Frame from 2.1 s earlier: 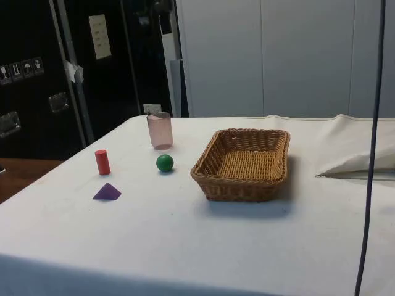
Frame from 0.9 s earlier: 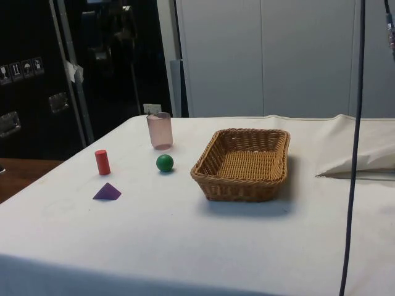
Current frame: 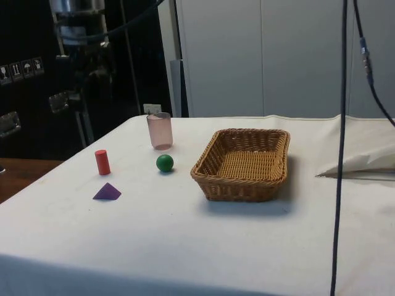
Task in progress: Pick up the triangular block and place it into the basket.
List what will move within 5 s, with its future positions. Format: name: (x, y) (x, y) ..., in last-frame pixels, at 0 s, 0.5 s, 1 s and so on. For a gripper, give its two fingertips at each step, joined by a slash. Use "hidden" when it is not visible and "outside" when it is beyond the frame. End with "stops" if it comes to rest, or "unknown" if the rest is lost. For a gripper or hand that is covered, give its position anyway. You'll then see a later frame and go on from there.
black two-finger gripper: (81, 111)/(107, 97) (70, 128)/(98, 112) (72, 135)/(100, 118) (74, 144)/(101, 125) (79, 156)/(104, 136) (92, 168)/(115, 148) (93, 180)/(115, 159) (91, 190)/(112, 169) (92, 196)/(113, 175) (96, 199)/(116, 178) (99, 198)/(118, 180)

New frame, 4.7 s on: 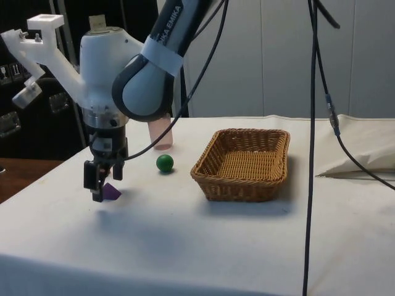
purple triangular block: (107, 192) (107, 192) (107, 183) (108, 171) (113, 151) (130, 136) (149, 126) (174, 126) (198, 131) (215, 139) (232, 146)
black two-finger gripper: (98, 200)/(118, 179) (100, 197)/(117, 180) (105, 186)/(114, 175) (109, 172)/(112, 166) (114, 152)/(117, 146) (131, 137)/(134, 132) (150, 127)/(153, 122) (174, 127)/(177, 122) (197, 132)/(199, 127) (215, 140)/(216, 134) (232, 148)/(234, 142)

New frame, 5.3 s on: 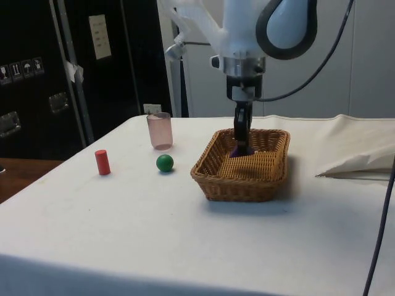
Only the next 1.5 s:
purple triangular block: (242, 150) (242, 150) (244, 151) (245, 159)
black two-finger gripper: (243, 152)/(244, 146) (242, 152)/(244, 144) (241, 153)/(245, 137) (240, 152)/(244, 136)

